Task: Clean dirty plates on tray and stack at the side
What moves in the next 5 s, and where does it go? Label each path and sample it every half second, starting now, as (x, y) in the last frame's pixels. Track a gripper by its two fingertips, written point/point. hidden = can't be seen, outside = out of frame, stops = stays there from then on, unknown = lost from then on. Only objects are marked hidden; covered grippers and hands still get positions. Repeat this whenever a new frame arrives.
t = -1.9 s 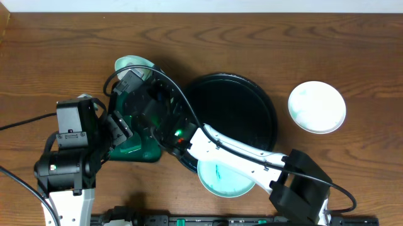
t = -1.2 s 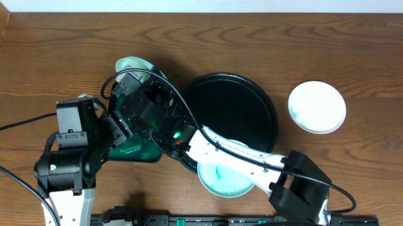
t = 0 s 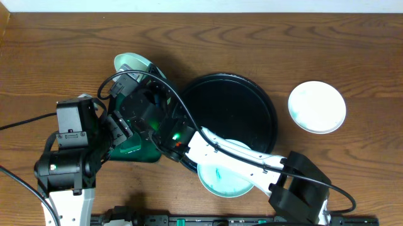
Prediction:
mint green plate: (142, 77) (148, 71) (162, 68) (176, 65) (256, 80) (309, 100) (317, 107) stops
pale turquoise plate: (228, 168) (228, 168) (228, 168) (228, 168) (228, 168) (228, 168) (228, 168) (228, 168) (224, 168) (227, 160) (227, 160)
robot's right gripper: (153, 66)/(153, 66) (152, 63)/(152, 63) (156, 64)/(156, 64) (197, 53)/(197, 53) (311, 70)/(311, 70) (341, 113)/(343, 115) (310, 95)/(321, 102) (247, 142)/(261, 138) (248, 150)/(248, 150) (247, 107)/(247, 107) (243, 148)/(254, 143)

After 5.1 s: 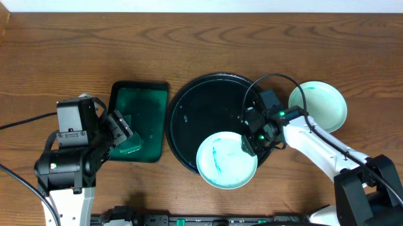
pale turquoise plate: (227, 160) (225, 144) (227, 124) stops
green sponge: (128, 134) (128, 134) (128, 134) (128, 134) (128, 134) (128, 133) (129, 128) (129, 123) (130, 122) (133, 128) (148, 123)
robot's left gripper: (100, 130)/(124, 116) (100, 130)/(124, 116) (100, 130)/(124, 116) (105, 127)/(126, 114) (116, 132)/(129, 125) (128, 133)/(130, 132) (127, 119)/(128, 118) (129, 120)/(130, 120) (130, 118)/(131, 118) (134, 123)/(135, 123) (138, 116)/(139, 115)
robot's right gripper: (243, 150)/(252, 145) (246, 126)/(246, 126) (245, 108)/(259, 101) (242, 112)/(258, 105) (244, 116)/(257, 111) (250, 115)/(257, 113) (258, 113)/(267, 112) (250, 122)/(253, 122) stops

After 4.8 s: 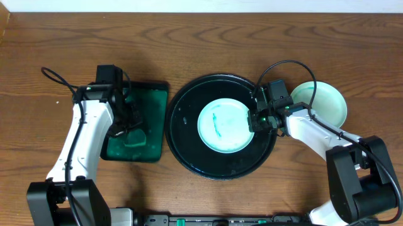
green sponge: (132, 129) (180, 109) (215, 123) (218, 123) (228, 124) (230, 131) (226, 125) (225, 124) (228, 133) (210, 125) (208, 120)
robot's left gripper: (133, 125)/(134, 125) (182, 100)/(183, 100) (223, 122)/(224, 122) (212, 121)/(213, 120) (242, 125)/(243, 125) (222, 132)/(223, 132) (208, 118)/(209, 118) (236, 124)/(238, 124) (237, 136)/(238, 136) (205, 121)/(206, 121) (220, 116)/(221, 116)

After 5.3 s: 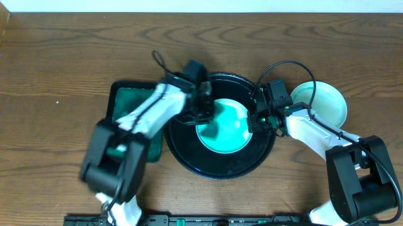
pale turquoise plate: (224, 126) (224, 126) (225, 127) (170, 102) (132, 91) (128, 90) (131, 79) (129, 72) (153, 68) (185, 64) (231, 67)
green sponge: (208, 121) (163, 126) (133, 130) stops
robot's left gripper: (210, 118)/(211, 118) (139, 108)/(140, 108) (123, 120)/(136, 115) (108, 117)/(130, 107) (104, 121)/(129, 110) stops
robot's right gripper: (250, 122)/(250, 122) (250, 122)/(250, 122) (250, 121)/(250, 121) (201, 71)/(201, 71) (153, 79)/(153, 79) (147, 75)/(147, 75) (150, 66)/(150, 66) (149, 61)/(149, 61) (149, 60)/(149, 60) (186, 62)/(186, 62) (283, 60)/(283, 60)

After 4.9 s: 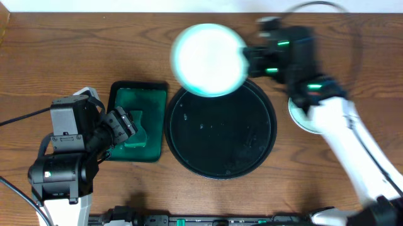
pale turquoise plate: (210, 60) (314, 94) (316, 100) (318, 105) stops
robot's left gripper: (104, 121)/(129, 110) (104, 121)/(129, 109) (104, 121)/(129, 109) (104, 121)/(129, 109) (104, 121)/(129, 110) (104, 121)/(129, 109) (104, 121)/(129, 109) (104, 121)/(129, 109) (102, 120)/(128, 108) (96, 103)/(124, 99) (100, 120)/(129, 119)
robot's right gripper: (251, 52)/(251, 52) (344, 107)/(344, 107) (339, 95)/(350, 107) (283, 101)/(312, 90) (293, 119)/(329, 113) (293, 136)/(328, 133) (288, 131)/(321, 127) stops

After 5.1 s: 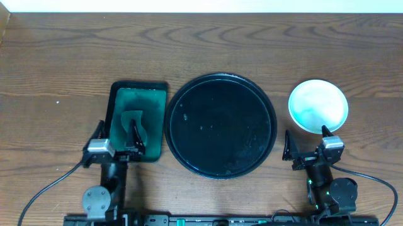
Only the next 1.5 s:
robot's left gripper: (103, 121)/(131, 120) (113, 128)/(138, 127) stops

